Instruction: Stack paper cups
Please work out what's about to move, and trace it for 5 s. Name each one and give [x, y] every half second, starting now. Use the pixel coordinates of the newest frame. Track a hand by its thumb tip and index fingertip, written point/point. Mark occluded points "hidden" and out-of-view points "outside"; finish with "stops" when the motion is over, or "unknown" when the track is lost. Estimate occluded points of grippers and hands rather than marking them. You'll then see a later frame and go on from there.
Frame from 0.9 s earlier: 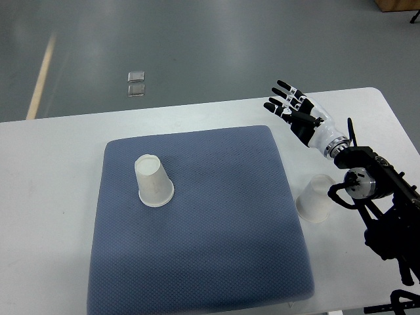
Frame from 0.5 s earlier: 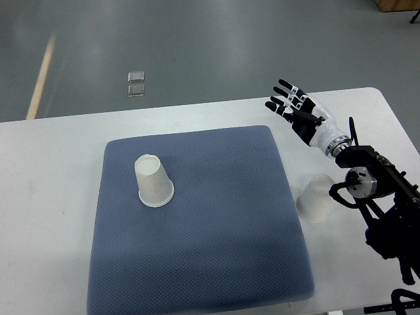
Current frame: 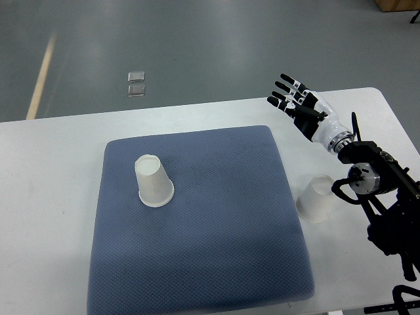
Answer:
white paper cup: [316, 199] [316, 199] [316, 199] [316, 199] [316, 199] [316, 199] [316, 199] [316, 199] [316, 199] [316, 199] [296, 177]
black and white robot hand: [286, 111]/[282, 75] [284, 112]/[278, 77] [280, 111]/[277, 76] [276, 110]/[276, 74] [291, 126]/[283, 87] [321, 162]/[297, 121] [327, 184]/[298, 144] [330, 199]/[300, 162] [330, 202]/[303, 172] [329, 202]/[307, 180] [305, 177]/[286, 157]

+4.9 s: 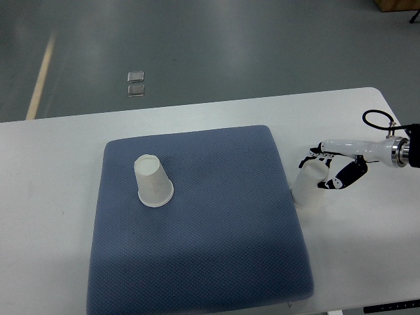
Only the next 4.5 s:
white paper cup: [310, 185] [236, 142] [168, 119] [155, 132] [141, 146] [142, 153] [151, 157] [158, 161] [153, 177] [153, 177]
black and white robot hand: [318, 185]/[300, 166] [244, 142]/[225, 119] [176, 119]/[155, 94] [159, 132]/[138, 109] [143, 146]/[120, 123] [142, 153]/[121, 130] [150, 157]/[129, 134] [159, 161]/[139, 138] [170, 171]/[134, 133] [193, 126]/[179, 82]

